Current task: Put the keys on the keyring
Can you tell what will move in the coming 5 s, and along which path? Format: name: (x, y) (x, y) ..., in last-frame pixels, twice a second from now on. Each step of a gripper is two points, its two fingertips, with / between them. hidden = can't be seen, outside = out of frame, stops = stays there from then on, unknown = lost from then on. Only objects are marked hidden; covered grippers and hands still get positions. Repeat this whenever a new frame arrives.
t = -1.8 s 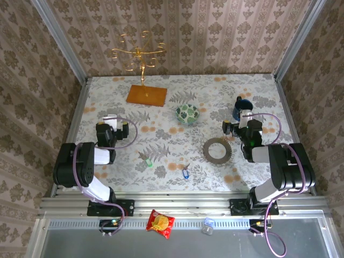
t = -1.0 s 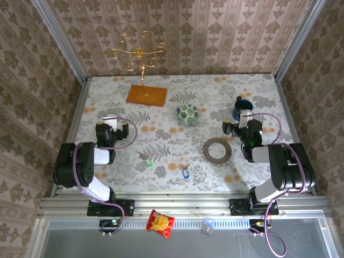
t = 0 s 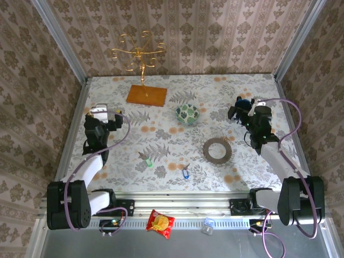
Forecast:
robot's left gripper: (96, 111)/(117, 110) (120, 119)/(137, 119) (133, 123)/(150, 124) (137, 124)/(153, 126) (136, 124)/(153, 126) (136, 124)/(153, 126) (137, 123)/(154, 125) (140, 123)/(156, 126) stops
robot's right gripper: (233, 108)/(249, 113) (221, 135)/(230, 137) (216, 163)/(222, 162) (218, 163)/(222, 162) (221, 162)/(223, 162) (222, 161)/(226, 159) (226, 160)/(232, 163) (230, 158)/(234, 163) (226, 135)/(231, 136) (227, 135)/(231, 136) (225, 137)/(228, 138)

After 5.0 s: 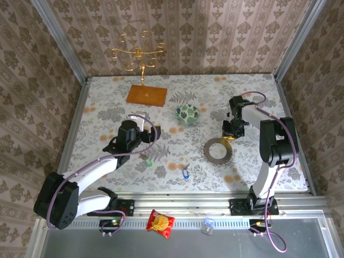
metal keyring disc: (218, 151) (217, 151) (211, 154) (216, 154) (217, 155) (218, 155) (218, 155) (218, 155) (218, 155) (217, 154) (208, 144)
robot's left gripper: (141, 123)/(158, 126) (141, 122)/(158, 125) (152, 128)/(166, 132) (164, 135)/(177, 140) (170, 133)/(182, 139) (172, 130)/(183, 136) (170, 129)/(181, 135) (170, 130)/(181, 135) (170, 130)/(181, 135) (170, 130)/(181, 135) (164, 122)/(175, 130)
robot's right gripper: (225, 137)/(228, 138) (225, 138)/(226, 138) (216, 137)/(216, 137) (225, 140)/(225, 140) (222, 134)/(227, 134) (211, 141)/(215, 142) (209, 141)/(212, 141) (209, 142)/(211, 142) (208, 143)/(210, 143) (208, 143)/(208, 143) (205, 132)/(205, 132)

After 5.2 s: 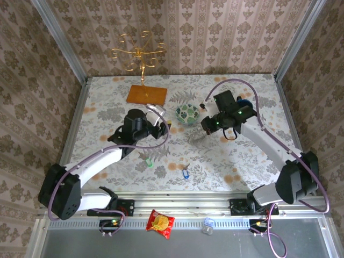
metal keyring disc: (202, 137) (197, 135) (188, 137) (180, 139) (173, 141) (173, 142) stops
robot's left gripper: (162, 115)/(170, 122) (169, 109)/(173, 116) (168, 114)/(171, 122) (170, 127)/(171, 133) (172, 130)/(172, 136) (173, 135)/(173, 137) (171, 133)/(171, 133) (173, 136)/(173, 136) stops
robot's right gripper: (203, 125)/(203, 125) (193, 120)/(193, 120) (182, 127)/(182, 126) (175, 130)/(175, 130) (173, 132)/(173, 132) (172, 133)/(172, 133) (171, 132)/(171, 131) (179, 133)/(182, 125) (178, 139)/(182, 133) (176, 148)/(178, 139) (182, 147)/(183, 140)

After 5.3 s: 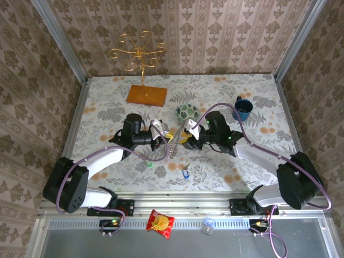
robot's right gripper: (180, 142)/(182, 136) (176, 140)/(178, 134) (176, 138)/(176, 138) (177, 138)/(177, 138) (176, 141)/(176, 140) (176, 139)/(176, 139) (181, 141)/(182, 136) (177, 137)/(178, 134) (176, 137)/(176, 137) stops

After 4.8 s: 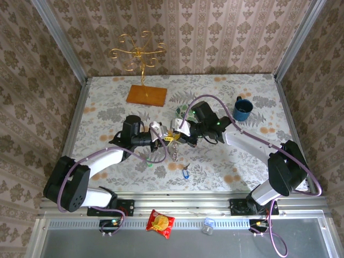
robot's right gripper: (175, 139)/(175, 138) (180, 138)/(181, 133) (176, 135)/(177, 131) (174, 134)/(174, 132) (173, 136)/(173, 135) (174, 138)/(174, 138) (173, 137)/(174, 133) (177, 135)/(177, 130) (174, 136)/(174, 133) (173, 135)/(173, 134) (174, 137)/(174, 137)

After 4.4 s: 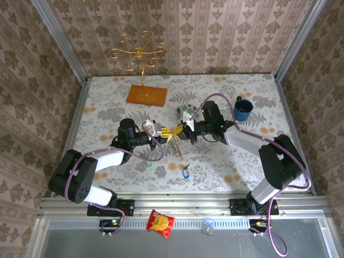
robot's right gripper: (173, 134)/(173, 134) (174, 137)/(174, 137) (173, 138)/(173, 138) (173, 138)/(173, 138) (179, 144)/(182, 137) (177, 150)/(181, 143) (179, 146)/(180, 145) (174, 152)/(177, 146) (188, 132)/(190, 127) (177, 135)/(180, 130) (175, 135)/(177, 130)

